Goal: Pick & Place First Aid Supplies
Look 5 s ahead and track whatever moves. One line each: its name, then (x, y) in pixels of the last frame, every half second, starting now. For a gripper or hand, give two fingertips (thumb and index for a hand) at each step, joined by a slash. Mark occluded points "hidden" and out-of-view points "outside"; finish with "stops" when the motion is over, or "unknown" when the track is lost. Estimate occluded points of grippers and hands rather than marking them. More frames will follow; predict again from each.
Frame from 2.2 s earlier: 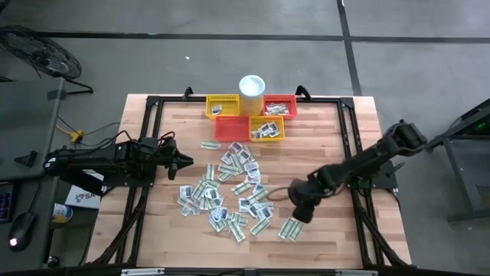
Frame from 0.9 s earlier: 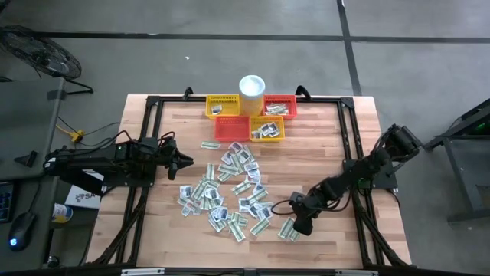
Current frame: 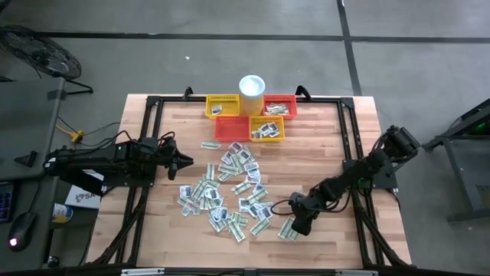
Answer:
green and white bandage strip: (296, 230) (296, 229) hidden hidden hidden hidden (278, 107) stops
human hand: outside outside outside outside outside outside (300, 273)/(307, 257) (299, 270)/(308, 246) outside outside outside
robot's right gripper: (301, 227)/(303, 224) (303, 224)/(303, 224) (301, 209)/(301, 209) (282, 162)/(282, 162) (290, 122)/(290, 122) (291, 102)/(291, 102) (288, 103)/(288, 103) (285, 103)/(289, 102) (287, 122)/(291, 118) (285, 156)/(288, 151) (286, 188)/(287, 181)

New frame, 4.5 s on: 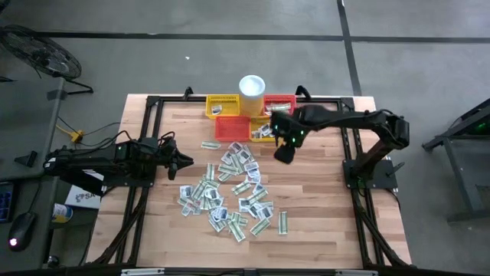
green and white bandage strip: (283, 223) (283, 223) (283, 223) (283, 223) (283, 223) (283, 223) (282, 207) (281, 166) hidden (286, 103) (282, 105)
robot's right gripper: (285, 156)/(288, 151) (286, 188)/(287, 181) (289, 212)/(288, 204) (285, 217)/(284, 209) (283, 219)/(282, 212) (283, 216)/(283, 216) (285, 204)/(285, 204) (286, 162)/(286, 162) (289, 116)/(289, 116) (290, 94)/(290, 94) (283, 99)/(283, 99)

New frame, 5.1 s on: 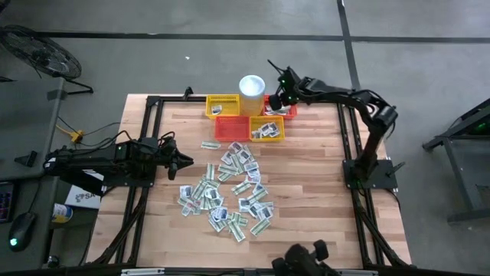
robot's right gripper: (283, 101)/(283, 101) (283, 104)/(285, 103) (278, 107)/(283, 105) (279, 123)/(283, 121) (277, 158)/(280, 154) (272, 181)/(276, 177) (268, 193)/(272, 189) (273, 199)/(277, 196) (270, 195)/(275, 193) (268, 195)/(272, 193) (265, 194)/(270, 193)

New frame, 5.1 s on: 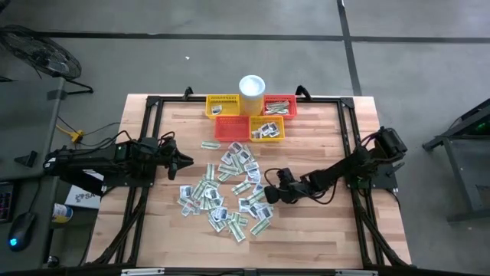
green and white bandage strip: (257, 196) (257, 196) (257, 196) (257, 196) (261, 183) (281, 152) (286, 123) (285, 101) (277, 104) stops
robot's right gripper: (265, 194)/(269, 193) (262, 196)/(266, 195) (263, 196)/(266, 195) (265, 196)/(265, 196) (268, 183)/(268, 183) (289, 154)/(289, 154) (295, 124)/(295, 124) (288, 104)/(288, 104) (281, 107)/(281, 107) stops

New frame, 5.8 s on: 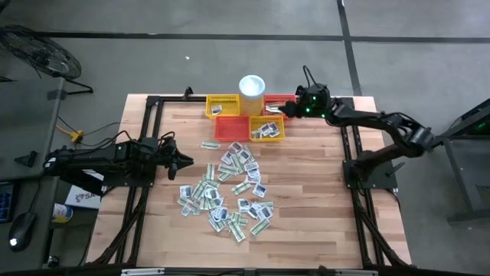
blue and white square packet: (260, 191) (260, 191) (260, 191) (260, 191) (260, 191) (260, 191) (260, 191) (261, 192) (255, 178) (245, 160) (239, 144)
robot's right gripper: (278, 110)/(282, 110) (272, 144)/(275, 142) (273, 178)/(276, 172) (266, 192)/(269, 187) (265, 185)/(267, 178) (261, 190)/(263, 183) (265, 189)/(267, 185) (267, 190)/(267, 190) (263, 181)/(263, 181) (245, 160)/(245, 160) (241, 141)/(241, 141)

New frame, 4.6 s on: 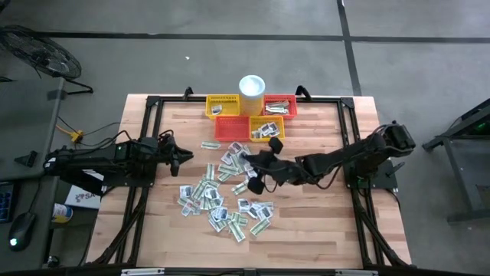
blue and white square packet: (243, 156) (237, 140) (229, 125) (223, 123) (219, 122) (219, 124) (219, 125) (218, 123) (214, 112) (214, 107) (215, 107)
robot's left gripper: (192, 153)/(193, 156) (193, 153)/(194, 156) (196, 139)/(197, 142) (205, 123)/(208, 132) (219, 119)/(223, 128) (218, 120)/(222, 128) (220, 126)/(220, 127) (220, 127)/(220, 127) (211, 113)/(211, 113) (213, 107)/(213, 107) (216, 104)/(216, 104)
robot's right gripper: (244, 156)/(244, 156) (241, 138)/(241, 138) (233, 124)/(233, 124) (224, 118)/(224, 118) (225, 122)/(225, 122) (226, 123)/(226, 123) (225, 126)/(225, 126) (225, 132)/(230, 125) (252, 121)/(259, 113) (265, 121)/(274, 114) (272, 124)/(280, 118)

